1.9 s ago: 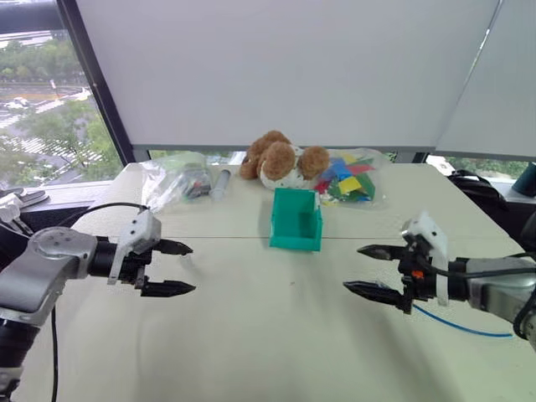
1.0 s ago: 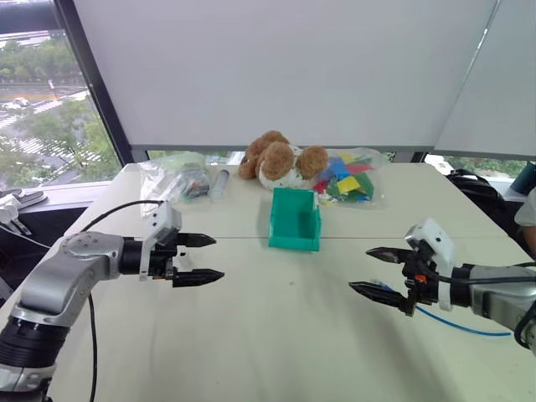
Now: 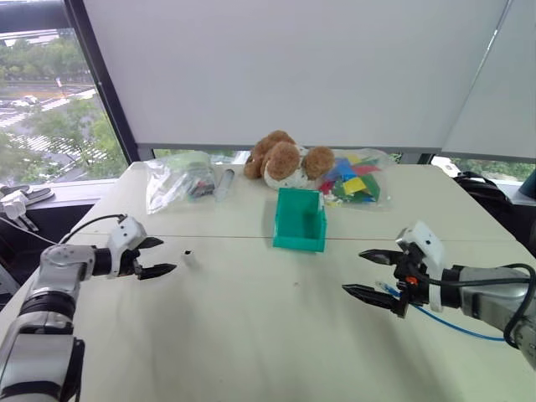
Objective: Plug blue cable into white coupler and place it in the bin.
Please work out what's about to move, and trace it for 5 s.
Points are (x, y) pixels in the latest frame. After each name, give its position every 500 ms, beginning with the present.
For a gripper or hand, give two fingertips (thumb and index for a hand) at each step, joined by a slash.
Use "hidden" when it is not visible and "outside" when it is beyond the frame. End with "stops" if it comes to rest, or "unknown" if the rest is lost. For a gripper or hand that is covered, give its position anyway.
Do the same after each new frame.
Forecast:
blue cable: (439, 317) (439, 317) (428, 317) (417, 316) (355, 296) (327, 314) (330, 315) (330, 316) (332, 303) (334, 237) (336, 240)
left gripper: (164, 242)/(178, 265) (198, 223)/(205, 250) (217, 233)/(221, 265) (237, 244)/(237, 279) (241, 246)/(241, 283) (249, 263)/(248, 303) (270, 288)/(268, 327) (277, 299)/(276, 330) (279, 299)/(279, 306) (285, 247)/(285, 254) (287, 246)/(287, 254)
right gripper: (358, 255)/(341, 286) (388, 271)/(367, 297) (390, 285)/(377, 302) (392, 299)/(388, 307) (333, 289)/(333, 293) (311, 303)/(310, 315) (323, 270)/(320, 311) (335, 260)/(326, 299) (335, 259)/(322, 294) (325, 258)/(307, 278) (290, 247)/(283, 254)

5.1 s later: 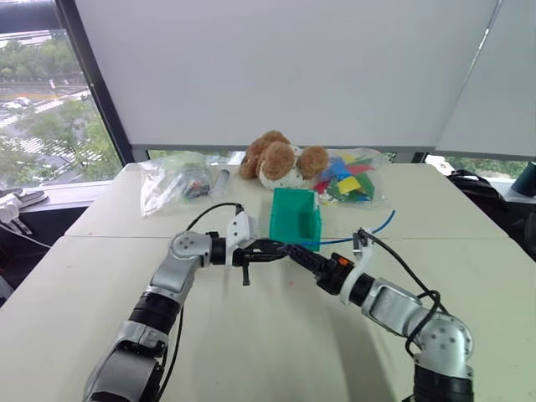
blue cable: (337, 240) (337, 241) (341, 234) (350, 215) (345, 214) (347, 214) (349, 214) (354, 210) (337, 223) (323, 244) (322, 243)
white coupler: hidden hidden hidden hidden (184, 260) (185, 259) (187, 259) (259, 290) (291, 300) stops
left gripper: (287, 245)/(287, 255) (288, 248)/(289, 257) (274, 243)/(279, 261) (213, 231)/(222, 261) (175, 238)/(186, 261) (180, 248)/(191, 266) (191, 254)/(199, 264) (267, 290)/(269, 302) (300, 300)/(300, 313) stops
right gripper: (283, 245)/(278, 250) (289, 243)/(286, 248) (291, 240)/(289, 245) (290, 235)/(289, 240) (282, 239)/(282, 243) (284, 238)/(283, 242) (285, 239)/(284, 242) (296, 247)/(295, 251) (292, 267)/(290, 272) (281, 290)/(278, 294) (279, 289)/(276, 293)
human hand: outside outside outside outside outside outside (529, 245)/(511, 237) (518, 239)/(504, 232) (527, 246)/(519, 243) (528, 249)/(520, 245) (529, 255)/(517, 243)

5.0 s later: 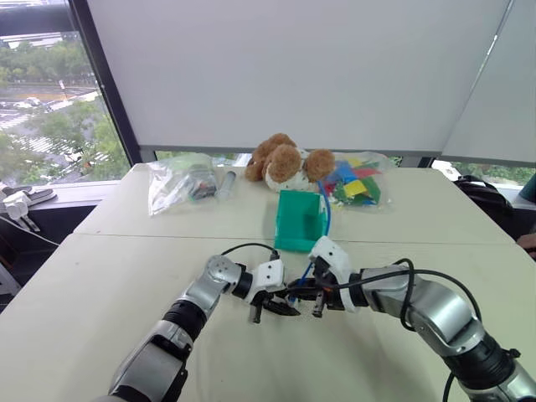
blue cable: (322, 243) (327, 235) (320, 240) (317, 240) (314, 240) (310, 240) (306, 240) stops
right gripper: (279, 289)/(276, 293) (291, 276)/(289, 281) (280, 286)/(276, 291) stops

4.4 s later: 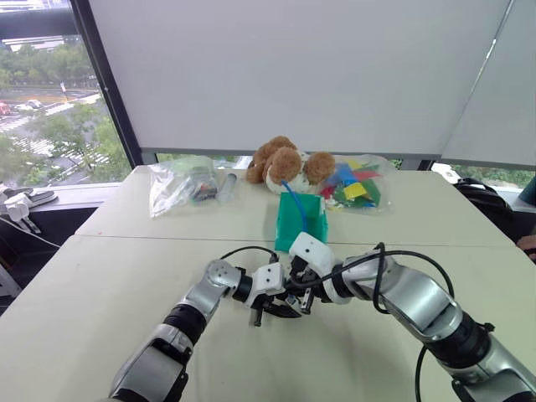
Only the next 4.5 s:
blue cable: (302, 241) (304, 242) (305, 242) (308, 243) (306, 244) (302, 248) (306, 247) (314, 244) (338, 177) (323, 178)
white coupler: (293, 303) (293, 304) (294, 304) (294, 305) (293, 306) (291, 307) (291, 307) (291, 307) (307, 234) (299, 226)
left gripper: (301, 302)/(302, 316) (301, 303)/(302, 317) (301, 304)/(302, 318) (301, 305)/(302, 318) (301, 305)/(302, 318) (299, 306)/(300, 319) (291, 298)/(293, 318) (278, 284)/(282, 315) (253, 259)/(265, 287) (245, 248)/(260, 273)
right gripper: (279, 286)/(276, 291) (280, 286)/(277, 291) (281, 287)/(278, 292) (282, 288)/(279, 293) (281, 288)/(278, 293) (279, 293)/(276, 298) (283, 292)/(281, 297) (292, 289)/(290, 294) (309, 218)/(308, 223) (306, 198)/(293, 211)
human hand: (529, 256)/(517, 245) (529, 257)/(517, 245) (529, 257)/(517, 246) (529, 257)/(517, 246) (529, 257)/(516, 246) (528, 256)/(516, 245) (525, 254)/(512, 243) (520, 251)/(508, 240) (520, 246)/(507, 235) (521, 244)/(508, 234)

